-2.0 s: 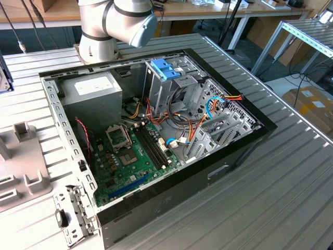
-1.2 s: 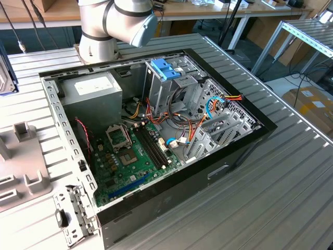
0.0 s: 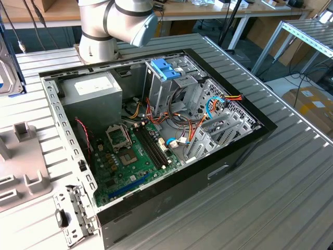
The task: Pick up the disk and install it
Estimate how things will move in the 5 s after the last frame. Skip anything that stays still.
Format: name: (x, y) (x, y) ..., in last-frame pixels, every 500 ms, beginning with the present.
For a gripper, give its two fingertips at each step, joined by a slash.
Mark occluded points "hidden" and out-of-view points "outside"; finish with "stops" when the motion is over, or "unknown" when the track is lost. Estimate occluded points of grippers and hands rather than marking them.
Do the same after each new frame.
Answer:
hard disk in blue caddy: (9, 68) (10, 66) (11, 64) (12, 62) (13, 60) (14, 58) (16, 56) (17, 56) (18, 55) (20, 56) (21, 56)

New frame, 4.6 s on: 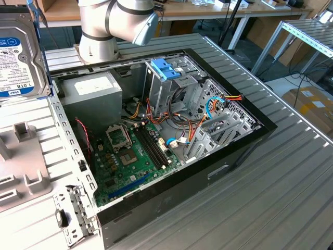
hard disk in blue caddy: (20, 56) (21, 56) (23, 57) (24, 57) (26, 58) (28, 58) (29, 59) (31, 60) (33, 61) (35, 61) (37, 62)
gripper: outside outside outside outside outside outside outside outside outside/(2, 62) (2, 49)/(5, 62) (5, 50)/(8, 62)

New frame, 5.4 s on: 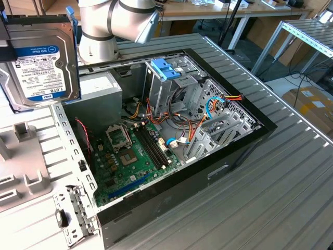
hard disk in blue caddy: (39, 63) (41, 63) (42, 63) (44, 63) (46, 64) (48, 64) (50, 65) (52, 65) (54, 66) (56, 66) (58, 67)
gripper: (7, 50)/(10, 63) (9, 50)/(13, 63) (12, 50)/(15, 63) (14, 51)/(17, 64) (16, 51)/(19, 64) (18, 52)/(21, 64) (20, 52)/(24, 65) (23, 53)/(27, 66) (26, 54)/(30, 67) (28, 55)/(32, 67) (31, 55)/(35, 68)

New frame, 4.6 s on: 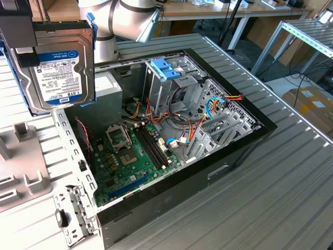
hard disk in blue caddy: (56, 66) (58, 67) (61, 67) (65, 68) (68, 69) (70, 69) (73, 70) (75, 70) (78, 71) (81, 71) (83, 72)
gripper: (29, 55)/(33, 67) (31, 55)/(35, 68) (34, 55)/(39, 68) (39, 56)/(44, 69) (44, 56)/(48, 69) (47, 57)/(51, 69) (50, 57)/(55, 70) (53, 58)/(58, 70) (56, 58)/(61, 71) (59, 59)/(64, 71) (61, 59)/(66, 72)

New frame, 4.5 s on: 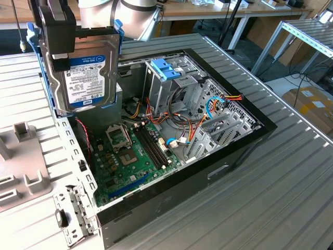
hard disk in blue caddy: (81, 71) (83, 72) (85, 72) (88, 73) (90, 73) (91, 73) (92, 74) (94, 74) (95, 74) stops
gripper: (59, 59)/(64, 71) (61, 59)/(66, 72) (63, 60)/(68, 72) (66, 61)/(71, 73) (68, 61)/(74, 73) (70, 61)/(75, 73) (71, 61)/(77, 74) (72, 62)/(78, 74) (74, 62)/(79, 75) stops

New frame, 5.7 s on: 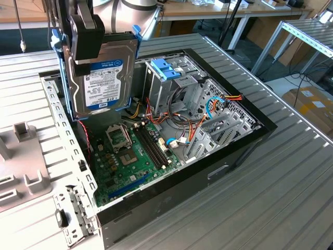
hard disk in blue caddy: (99, 75) (102, 75) (104, 76) (106, 76) (109, 77) (110, 77) (112, 77) (114, 78) (116, 78) (117, 78) (119, 79)
gripper: (79, 63)/(85, 75) (81, 63)/(87, 75) (84, 64)/(90, 76) (86, 64)/(92, 76) (88, 65)/(94, 77) (89, 65)/(96, 77) (92, 66)/(98, 78) (93, 66)/(100, 78) (95, 67)/(101, 79) (97, 67)/(103, 79) (98, 67)/(105, 79)

